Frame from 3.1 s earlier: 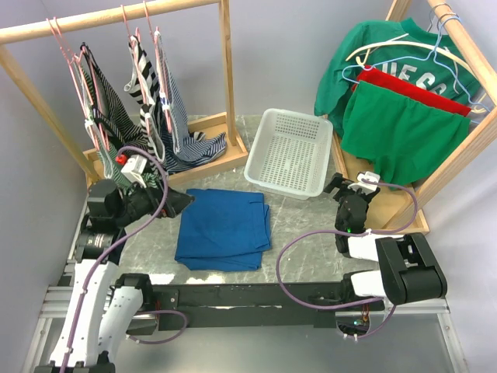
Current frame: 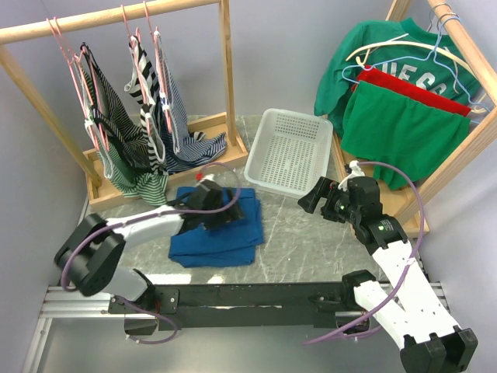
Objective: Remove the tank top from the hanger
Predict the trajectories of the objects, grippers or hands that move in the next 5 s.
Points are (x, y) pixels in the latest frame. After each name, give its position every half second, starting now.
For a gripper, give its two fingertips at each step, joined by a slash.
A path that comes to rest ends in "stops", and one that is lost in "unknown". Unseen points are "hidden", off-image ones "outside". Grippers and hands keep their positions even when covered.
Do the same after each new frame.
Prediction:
folded blue cloth: (217, 227) (204, 230) (191, 234) (178, 237) (166, 241) (157, 242) (155, 242) (152, 242) (149, 242) (147, 242) (144, 242)
robot's left gripper: (220, 223)/(242, 216) (200, 229)/(219, 216) (193, 224)/(214, 212) (196, 219)/(217, 207) (167, 224)/(182, 204) (158, 227)/(175, 207) (170, 247)/(186, 226) (154, 248)/(168, 224) (142, 247)/(153, 223) (131, 248)/(142, 224) (143, 232)/(158, 210)
robot's right gripper: (299, 201)/(321, 208) (298, 202)/(319, 209) (297, 203)/(319, 210) (298, 205)/(319, 210) (297, 208)/(319, 213) (297, 209)/(319, 214) stops

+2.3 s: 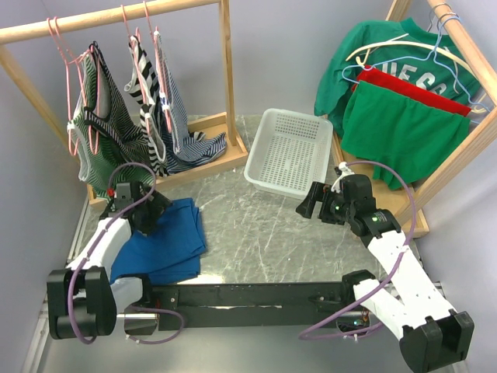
folded blue cloth: (158, 242) (156, 242) (153, 242) (151, 242) (148, 242) (145, 242) (143, 242) (140, 242) stops
robot's left gripper: (157, 225)/(171, 205) (173, 233)/(190, 214) (165, 247)/(179, 224) (147, 247)/(160, 224) (134, 248)/(145, 223) (132, 247)/(145, 223) (160, 223)/(176, 203) (163, 222)/(181, 204) (171, 209)/(191, 194) (205, 203)/(231, 200) (190, 220)/(216, 214)
robot's right gripper: (297, 209)/(319, 214) (296, 210)/(318, 214) (296, 211)/(318, 215) (295, 211)/(316, 215) (295, 211)/(316, 215) (295, 212)/(316, 215) (296, 211)/(318, 215) (297, 210)/(319, 214) (298, 204)/(320, 209) (280, 186)/(305, 187) (238, 142)/(266, 139)

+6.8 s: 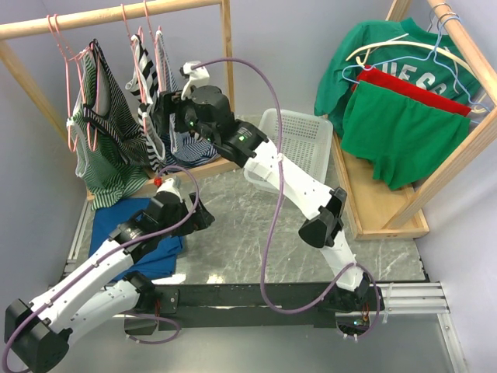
blue and white striped tank top: (180, 123) (180, 123) (180, 123) (181, 122) (184, 120) (187, 120) (189, 120) (201, 135) (216, 166) (225, 216) (228, 221)
pink wire hanger: (160, 75) (160, 75) (161, 75) (165, 73) (174, 72) (182, 71) (185, 69) (205, 91) (232, 138) (243, 200) (247, 200)
robot's left gripper: (190, 225)/(213, 218) (186, 222)/(209, 216) (183, 223)/(206, 216) (182, 223)/(205, 216) (182, 223)/(205, 216) (182, 223)/(206, 216) (182, 222)/(205, 215) (178, 216)/(201, 208) (176, 202)/(199, 194) (190, 190)/(212, 183) (196, 191)/(218, 183)
robot's right gripper: (153, 115)/(178, 108) (157, 98)/(179, 93) (155, 102)/(176, 97) (160, 108)/(171, 105) (164, 104)/(176, 100) (164, 94)/(177, 90) (169, 88)/(181, 83) (187, 97)/(200, 90) (238, 172)/(248, 163) (246, 229)/(254, 220) (255, 221)/(263, 214)

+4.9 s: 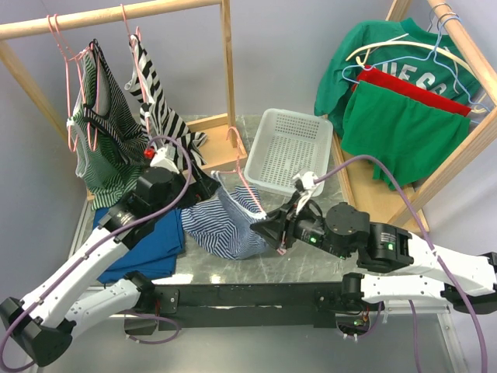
pink wire hanger: (247, 200) (247, 200) (246, 203) (245, 208) (245, 217) (248, 218) (249, 216) (250, 212) (248, 214) stops
robot's left gripper: (197, 192)/(219, 183) (202, 188)/(223, 180) (211, 187)/(219, 184) (217, 187)/(217, 187) (202, 179)/(202, 179) (210, 187)/(210, 187) (210, 193)/(215, 191) (208, 205)/(222, 199) (198, 201)/(220, 192) (204, 179)/(224, 178) (222, 169)/(239, 174)
robot's right gripper: (251, 224)/(259, 217) (251, 225)/(259, 217) (250, 227)/(258, 219) (246, 231)/(254, 223) (253, 241)/(260, 233) (258, 236)/(266, 227) (256, 227)/(265, 219) (258, 223)/(268, 215) (257, 221)/(266, 213) (251, 224)/(261, 216) (250, 226)/(259, 218)

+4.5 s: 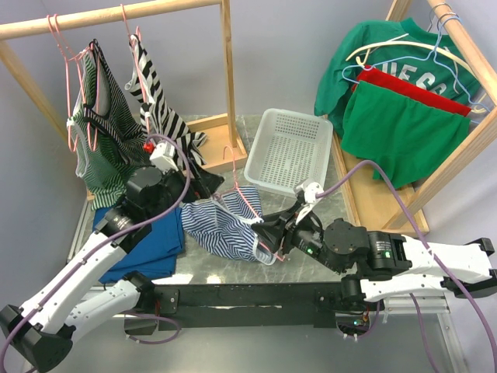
pink wire hanger: (245, 214) (245, 215) (245, 216) (243, 211) (249, 214) (251, 213) (250, 214) (249, 215) (254, 211) (259, 206) (261, 205)
robot's left gripper: (202, 181)/(223, 178) (221, 169)/(239, 173) (239, 177)/(239, 177) (236, 166)/(236, 167) (247, 174)/(247, 174) (241, 171)/(242, 171) (241, 172)/(241, 172) (230, 169)/(249, 175) (208, 175)/(236, 178) (212, 180)/(232, 181) (221, 178)/(221, 178)
robot's right gripper: (252, 224)/(261, 216) (250, 226)/(259, 218) (248, 227)/(258, 219) (253, 219)/(273, 208) (240, 212)/(263, 200) (253, 216)/(268, 209) (256, 216)/(260, 214) (255, 214)/(255, 214) (275, 206)/(275, 206) stops

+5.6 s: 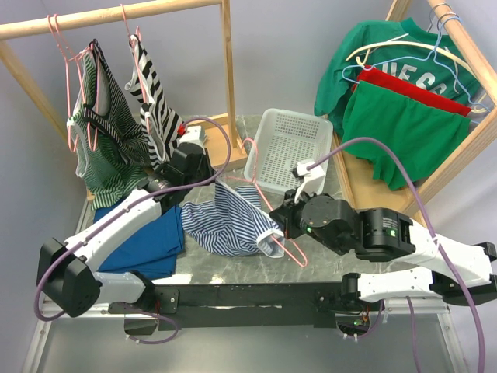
blue and white striped tank top: (231, 221) (232, 225) (231, 228) (231, 228) (231, 229) (233, 229) (236, 227) (237, 227) (237, 227) (239, 228) (241, 231)
pink wire hanger: (260, 206) (262, 198) (251, 208) (241, 214) (241, 213) (239, 205) (230, 192) (225, 190) (221, 191) (214, 192) (201, 193)
robot's left gripper: (211, 170)/(211, 170) (205, 185)/(225, 184) (206, 162)/(230, 168) (225, 168)/(240, 174) (239, 176)/(239, 176) (233, 168)/(233, 168) (228, 157)/(228, 157) (221, 158)/(222, 158) (223, 163)/(223, 163) (216, 163)/(216, 163) (186, 161)/(186, 161)
robot's right gripper: (273, 212)/(273, 212) (273, 204)/(273, 204) (259, 212)/(259, 212) (253, 216)/(253, 216) (254, 216)/(254, 216) (260, 204)/(281, 199) (263, 211)/(274, 210) (268, 211)/(281, 211) (264, 202)/(275, 203) (278, 204)/(278, 204) (278, 214)/(278, 214)

